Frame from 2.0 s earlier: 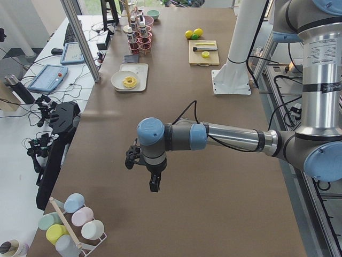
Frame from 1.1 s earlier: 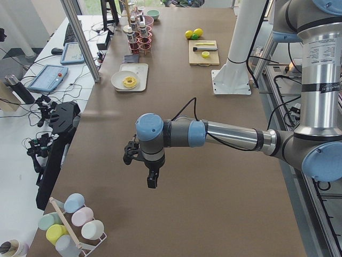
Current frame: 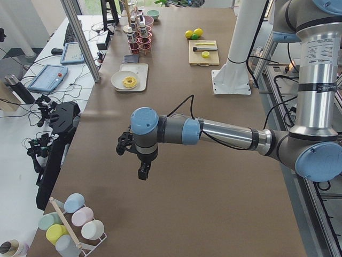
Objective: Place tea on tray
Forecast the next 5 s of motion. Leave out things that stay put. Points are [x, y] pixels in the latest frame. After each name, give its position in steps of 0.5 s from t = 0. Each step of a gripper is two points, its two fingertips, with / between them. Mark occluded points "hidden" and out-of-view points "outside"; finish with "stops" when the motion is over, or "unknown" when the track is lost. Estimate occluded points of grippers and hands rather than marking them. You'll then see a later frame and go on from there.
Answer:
dark tea bottle with white cap: [144, 33] [144, 33] [144, 33] [144, 33] [144, 33] [144, 33] [144, 33] [144, 33] [143, 30] [142, 28] [142, 22]
robot's left gripper: [146, 177]/[152, 158] [139, 165]/[147, 147] [133, 145]/[141, 129] [135, 138]/[143, 122] stops
robot's right gripper: [180, 5]/[179, 2] [174, 1]/outside [163, 5]/[162, 1] [151, 19]/[151, 14] [144, 25]/[145, 20] [143, 26]/[144, 21] [143, 26]/[143, 22] [143, 26]/[143, 23] [142, 25]/[142, 23] [140, 19]/[140, 17] [140, 7]/[140, 5]

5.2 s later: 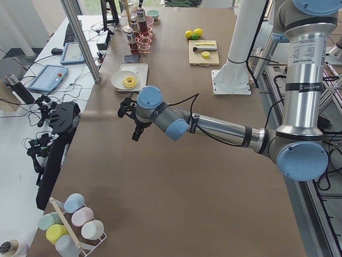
dark tea bottle with white cap: [142, 20] [145, 31] [152, 43] [160, 56] [168, 69] [170, 73] stops
robot's left gripper: [137, 137]/[145, 122] [138, 136]/[146, 121] [138, 136]/[146, 121] [138, 136]/[146, 121] [138, 136]/[146, 120] [138, 136]/[146, 120] [138, 136]/[146, 120] [138, 134]/[146, 119] [140, 118]/[146, 104] [147, 93]/[151, 80] [160, 69]/[162, 59]
robot's right gripper: [140, 4]/[141, 2] [143, 15]/[144, 14] [156, 44]/[157, 42] [167, 58]/[167, 55] [168, 60]/[169, 58] [169, 61]/[170, 59] [169, 61]/[170, 58] [168, 59]/[170, 52] [158, 46]/[160, 40] [155, 36]/[155, 30] [158, 22]/[157, 16]

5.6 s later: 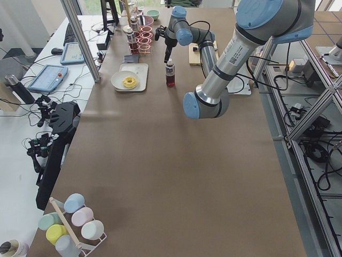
dark tea bottle with white cap: [170, 73] [170, 73] [170, 74] [170, 74] [170, 74] [169, 73] [164, 67] [159, 62] [150, 56] [138, 54] [137, 55]
robot's left gripper: [166, 63]/[168, 54] [164, 64]/[166, 56] [166, 66]/[169, 58] [168, 65]/[170, 58] [168, 65]/[170, 59] [168, 64]/[169, 60] [168, 62]/[169, 59] [163, 54]/[164, 52] [148, 44]/[149, 42] [132, 42]/[133, 39] [129, 45]/[130, 43]
robot's right gripper: [168, 9]/[168, 3] [171, 5]/outside [171, 5]/outside [171, 5]/outside [170, 5]/outside [170, 5]/outside [170, 5]/outside [171, 3]/outside [174, 4]/outside stops

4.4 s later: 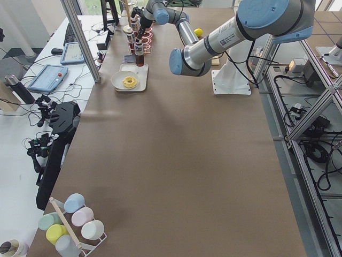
dark tea bottle with white cap: [139, 54] [137, 55] [136, 56] [135, 58] stops
robot's left gripper: [136, 42]/[136, 40] [129, 44]/[130, 42] [132, 46]/[133, 44] [133, 47]/[134, 44] [133, 47]/[134, 43] [131, 45]/[134, 38] [131, 41]/[134, 33] [140, 63]/[144, 54] [135, 108]/[143, 98] [142, 164]/[153, 150] [155, 189]/[164, 171]

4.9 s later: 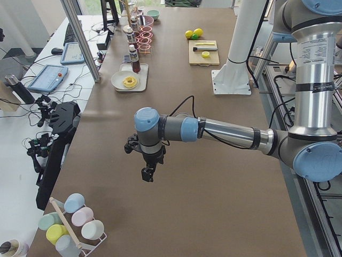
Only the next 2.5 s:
robot's left gripper: [154, 186]/[163, 169] [157, 192]/[165, 174] [157, 193]/[165, 175] [159, 197]/[166, 178] stops

